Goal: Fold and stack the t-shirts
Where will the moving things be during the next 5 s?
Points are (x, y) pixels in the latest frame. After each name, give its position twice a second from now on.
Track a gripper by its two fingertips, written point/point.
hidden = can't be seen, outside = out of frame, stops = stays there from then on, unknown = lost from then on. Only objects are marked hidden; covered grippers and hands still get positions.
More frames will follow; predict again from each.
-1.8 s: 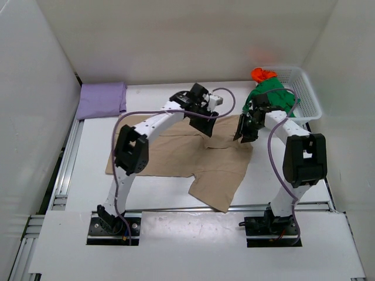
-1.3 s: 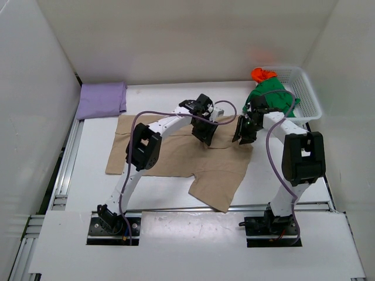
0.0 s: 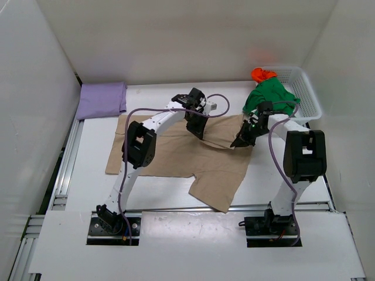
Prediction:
tan t-shirt: (187, 153) (187, 153) (187, 153) (187, 153) (187, 153) (186, 151) (185, 150) (184, 149) (182, 145) stops
robot's left gripper: (202, 138)/(202, 139) (196, 143)/(206, 147) (124, 130)/(137, 130) (97, 180)/(112, 175) (101, 177)/(114, 173) (108, 170)/(109, 170) (108, 165)/(108, 165) (102, 174)/(103, 174) (104, 156)/(105, 155) (105, 155)/(106, 154) (108, 148)/(109, 148)
robot's right gripper: (231, 146)/(231, 146) (240, 147)/(245, 150) (234, 151)/(244, 155) (221, 189)/(234, 193) (218, 205)/(230, 208) (225, 207)/(225, 207) (229, 183)/(229, 183) (241, 173)/(241, 173) (239, 141)/(239, 141) (236, 135)/(236, 135) (241, 137)/(241, 137)

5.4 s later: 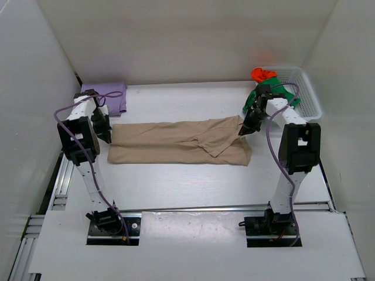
tan t-shirt: (182, 142) (182, 142) (182, 142) (182, 143) (179, 163) stops
robot's left gripper: (108, 143)/(111, 142) (95, 145)/(110, 142) (103, 162)/(118, 158) (111, 158)/(112, 158) (101, 184)/(107, 183) (124, 122)/(138, 126) (213, 164)/(221, 174) (217, 172)/(221, 178) (216, 171)/(216, 172) (201, 149)/(202, 150) (187, 138)/(194, 143)
robot's right gripper: (239, 133)/(241, 134) (240, 138)/(251, 144) (237, 162)/(249, 168) (244, 163)/(244, 163) (246, 181)/(246, 181) stops

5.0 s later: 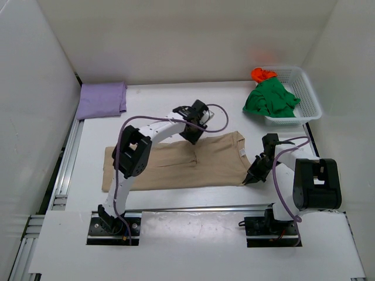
tan t-shirt: (179, 164) (174, 158) (169, 152) (168, 145) (175, 136) (176, 135) (176, 135) (176, 136) (185, 146) (190, 152) (190, 152)
robot's left gripper: (187, 138)/(194, 143) (104, 148)/(120, 147) (107, 150)/(113, 148) (97, 167)/(112, 161) (98, 169)/(115, 162) (93, 166)/(112, 158) (72, 167)/(94, 156) (66, 174)/(90, 162) (76, 167)/(97, 156) (141, 142)/(157, 145) (148, 180)/(162, 185)
robot's right gripper: (244, 183)/(244, 183) (245, 183)/(245, 183) (244, 177)/(244, 177) (228, 115)/(228, 115) (219, 86)/(222, 92) (215, 90)/(226, 100) (188, 164)/(201, 169) (165, 185)/(171, 188) (193, 202)/(193, 202) (205, 199)/(214, 202) (205, 202)/(214, 206)

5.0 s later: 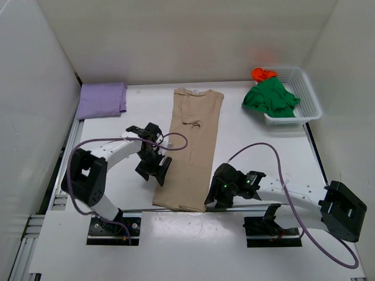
tan t-shirt: (190, 152) (190, 152) (191, 147) (193, 138) (194, 130) (194, 128) (194, 128) (194, 128) (192, 135) (192, 148) (193, 151)
robot's left gripper: (148, 180)/(162, 185) (146, 207)/(161, 206) (153, 199)/(160, 200) (163, 193)/(163, 193) (171, 143)/(172, 142) (170, 139)/(173, 138) (148, 143)/(157, 142) (161, 158)/(167, 158) (164, 173)/(165, 173) (168, 159)/(181, 172) (185, 160)/(197, 175)
robot's right gripper: (205, 202)/(214, 206) (202, 203)/(211, 207) (202, 206)/(208, 208) (204, 201)/(204, 201) (211, 156)/(211, 156) (210, 142)/(214, 143) (214, 138)/(226, 144) (205, 163)/(209, 164) (212, 172)/(212, 172) (217, 188)/(217, 188) (217, 189)/(217, 189)

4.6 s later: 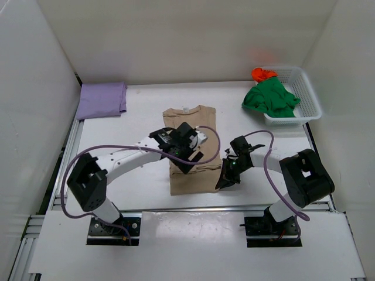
tan t-shirt: (193, 150) (193, 151) (193, 152) (193, 152) (194, 152) (194, 152) (194, 152) (193, 146) (190, 138) (188, 134) (188, 133)
robot's left gripper: (174, 155)/(188, 169) (186, 160)/(198, 175) (189, 156)/(202, 171) (177, 133)/(192, 145) (162, 131)/(180, 140) (163, 186)/(175, 193) (175, 193)/(179, 195) (171, 186)/(172, 186) (161, 152)/(162, 152) (159, 125)/(160, 125) (162, 116)/(163, 116)
robot's right gripper: (216, 188)/(216, 188) (217, 189)/(217, 189) (217, 190)/(217, 190) (217, 191)/(217, 191) (217, 191)/(217, 191) (217, 191)/(218, 191) (218, 189)/(219, 189) (220, 183)/(220, 183) (217, 149)/(217, 149) (209, 121)/(209, 121) (210, 115)/(210, 116)

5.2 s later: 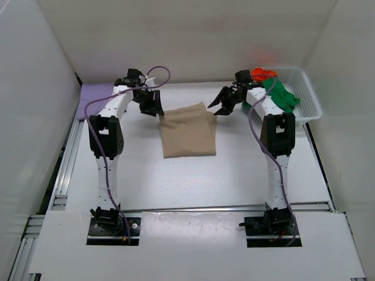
robot's left gripper: (156, 115)/(164, 114) (142, 110)/(155, 108) (159, 116)/(172, 116) (165, 117)/(166, 117) (164, 110)/(166, 110) (162, 135)/(163, 135) (168, 135)/(169, 135) (166, 122)/(167, 121) (166, 117)/(172, 117) (160, 113)/(169, 113) (166, 113)/(168, 113)
robot's right gripper: (208, 107)/(214, 113) (212, 99)/(220, 105) (196, 98)/(204, 105) (197, 110)/(198, 111) (200, 101)/(200, 101) (202, 135)/(202, 135) (206, 140)/(206, 140) (206, 118)/(206, 119) (208, 109)/(213, 114) (209, 103)/(217, 108) (205, 111)/(212, 115)

